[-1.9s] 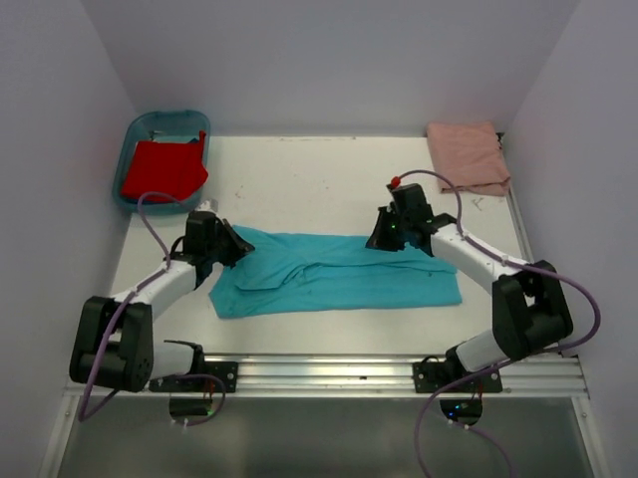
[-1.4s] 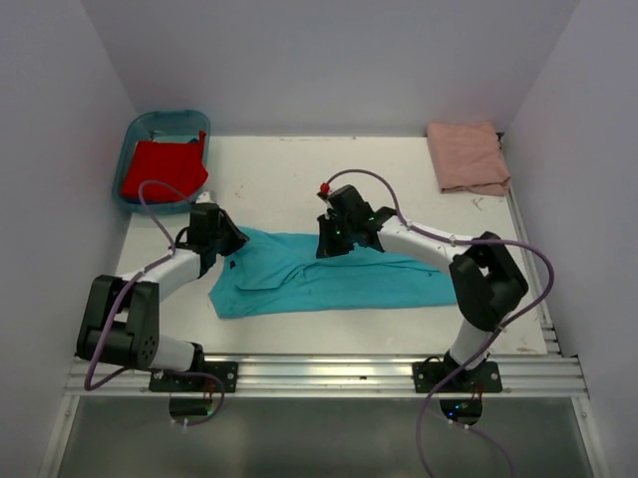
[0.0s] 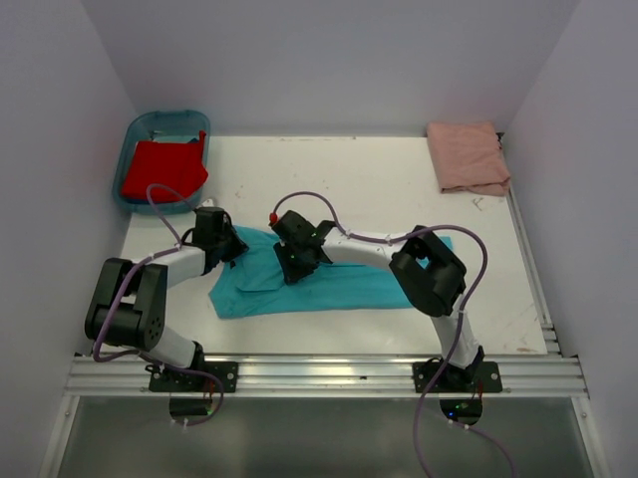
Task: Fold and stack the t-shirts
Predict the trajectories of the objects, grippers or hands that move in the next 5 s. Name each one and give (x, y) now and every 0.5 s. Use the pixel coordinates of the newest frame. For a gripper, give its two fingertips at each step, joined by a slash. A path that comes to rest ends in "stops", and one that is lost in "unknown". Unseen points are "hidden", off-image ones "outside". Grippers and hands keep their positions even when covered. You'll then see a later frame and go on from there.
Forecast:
robot's left gripper: (246, 246)/(246, 246) (246, 246)/(246, 246) (247, 246)/(247, 246) (247, 246)/(247, 246) (247, 246)/(247, 246) (247, 247)/(247, 247) (247, 246)/(247, 246) (247, 245)/(247, 245) (247, 241)/(247, 241) (271, 247)/(271, 247) (262, 276)/(262, 276)
robot's right gripper: (287, 281)/(292, 279) (284, 283)/(291, 279) (286, 280)/(290, 278) (283, 281)/(290, 278) (287, 279)/(288, 278) (289, 274)/(290, 273) (306, 280)/(312, 277) (305, 283)/(315, 278) (295, 274)/(295, 274) (324, 255)/(324, 255) (334, 252)/(334, 252)

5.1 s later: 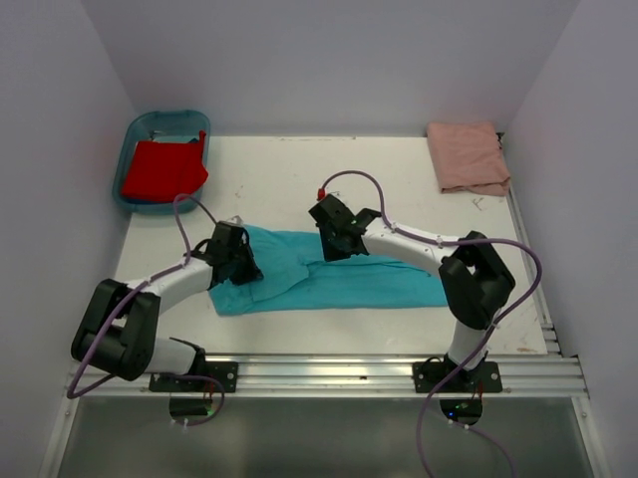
turquoise t-shirt: (332, 272) (323, 262) stops
robot's left gripper: (260, 275)/(260, 275) (255, 257)/(255, 257) stops
robot's right gripper: (331, 256)/(331, 256) (314, 264)/(315, 264) (299, 266)/(299, 266) (287, 259)/(287, 259) (294, 255)/(295, 255) (290, 258)/(290, 258) (284, 266)/(284, 266) (279, 255)/(279, 255) (284, 254)/(300, 247) (287, 257)/(302, 251) (284, 260)/(297, 256)

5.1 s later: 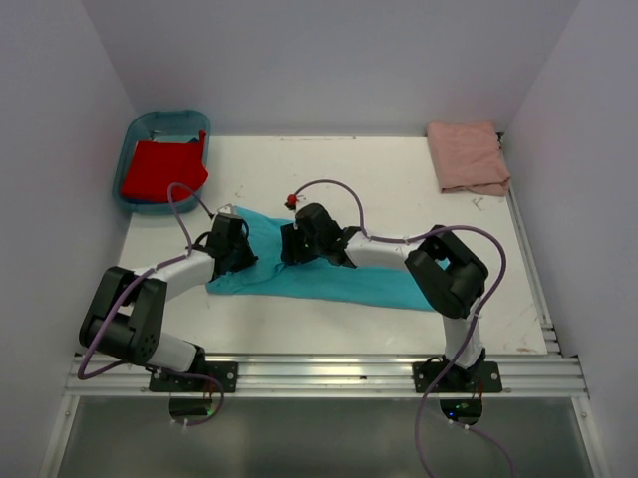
turquoise t-shirt: (323, 262) (323, 262) (323, 262) (323, 262) (319, 262) (318, 262) (318, 257) (318, 242) (314, 244) (316, 257) (317, 268)
robot's left gripper: (254, 260)/(254, 260) (254, 260)/(254, 260) (254, 260)/(254, 260) (253, 260)/(253, 260) (247, 257)/(247, 257) (245, 250)/(245, 250) (247, 246)/(247, 246) (266, 195)/(266, 195) (284, 178)/(284, 178) (302, 181)/(302, 181) (306, 174)/(307, 173)
robot's right gripper: (283, 257)/(295, 253) (288, 254)/(288, 254) (296, 244)/(296, 244) (308, 259)/(324, 255) (383, 235)/(384, 235) (397, 242)/(397, 242) (395, 250)/(395, 250) (368, 259)/(368, 259) (353, 295)/(353, 295) (341, 315)/(341, 315) (342, 328)/(348, 327)

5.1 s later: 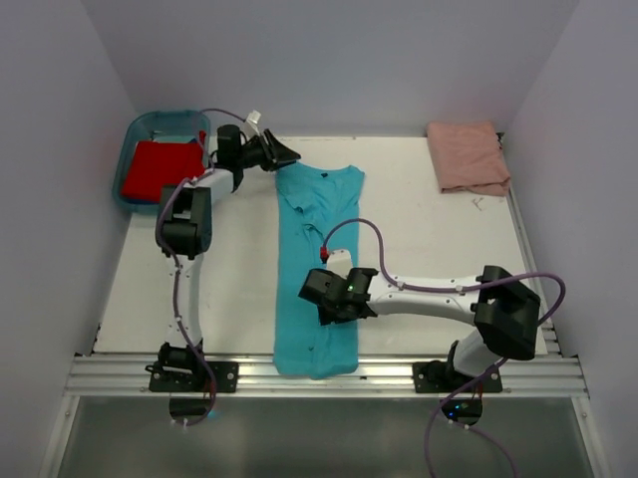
robot's left gripper: (296, 160)/(300, 156) (277, 178)/(285, 175) (277, 201)/(284, 198) (283, 199)/(289, 197) (282, 200)/(287, 197) (282, 191)/(287, 188) (287, 197)/(290, 195) (289, 196)/(289, 196) (291, 175)/(291, 175) (284, 176)/(298, 170) (279, 198)/(296, 192)
robot's right gripper: (329, 314)/(352, 310) (342, 261)/(369, 259) (363, 252)/(391, 253) (364, 254)/(391, 255) (365, 255)/(392, 255) (366, 254)/(393, 255) (367, 254)/(393, 255) (367, 254)/(394, 255) (367, 254)/(394, 255) (368, 254)/(396, 255) (369, 260)/(396, 261)

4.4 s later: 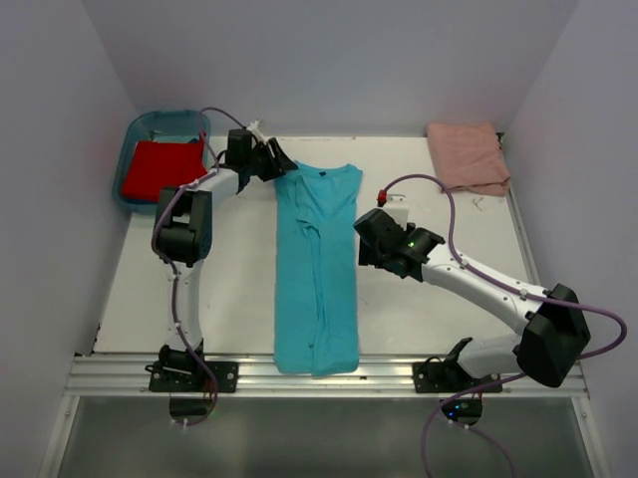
turquoise t-shirt: (317, 269) (317, 269) (317, 269) (317, 269) (317, 269) (317, 266) (317, 257) (317, 244) (317, 236) (316, 230) (316, 228)
robot's left gripper: (287, 172)/(297, 167) (279, 183)/(295, 177) (266, 276)/(286, 272) (267, 333)/(282, 330) (272, 358)/(284, 355) (285, 356)/(285, 356) (290, 325)/(290, 325) (286, 301)/(286, 301) (291, 285)/(291, 285) (283, 253)/(286, 253) (263, 198)/(294, 194)
robot's right gripper: (368, 254)/(395, 255) (369, 255)/(396, 256) (367, 303)/(392, 306) (349, 330)/(370, 334) (342, 348)/(357, 352) (348, 355)/(348, 355) (339, 326)/(340, 326) (345, 302)/(345, 302) (346, 286)/(346, 286) (342, 251)/(349, 251) (343, 231)/(369, 236)

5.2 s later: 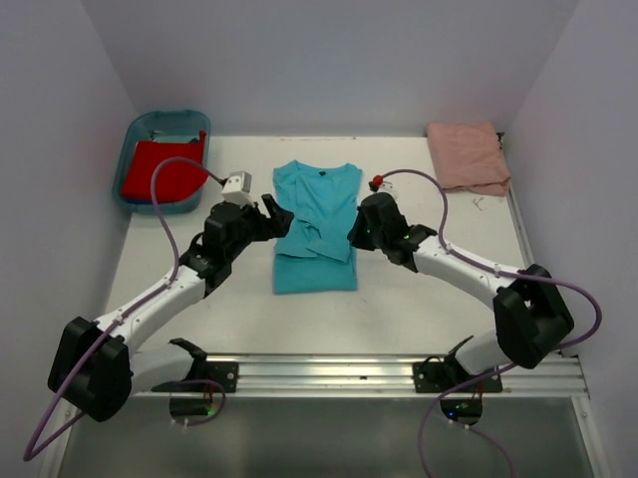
robot's left gripper: (267, 216)/(292, 214) (299, 252)/(301, 252) (304, 263)/(304, 263) (320, 273)/(320, 273) (322, 270)/(322, 270) (316, 270)/(316, 270) (313, 273)/(313, 273) (280, 229)/(286, 229) (262, 285)/(274, 285) (269, 283)/(279, 281) (277, 276)/(282, 275)
robot's right gripper: (348, 236)/(350, 236) (313, 249)/(313, 249) (316, 262)/(316, 262) (317, 263)/(317, 263) (318, 259)/(318, 259) (314, 228)/(314, 228) (330, 179)/(330, 179) (349, 233)/(369, 232) (344, 270)/(368, 271) (336, 282)/(356, 286) (343, 280)/(346, 281)

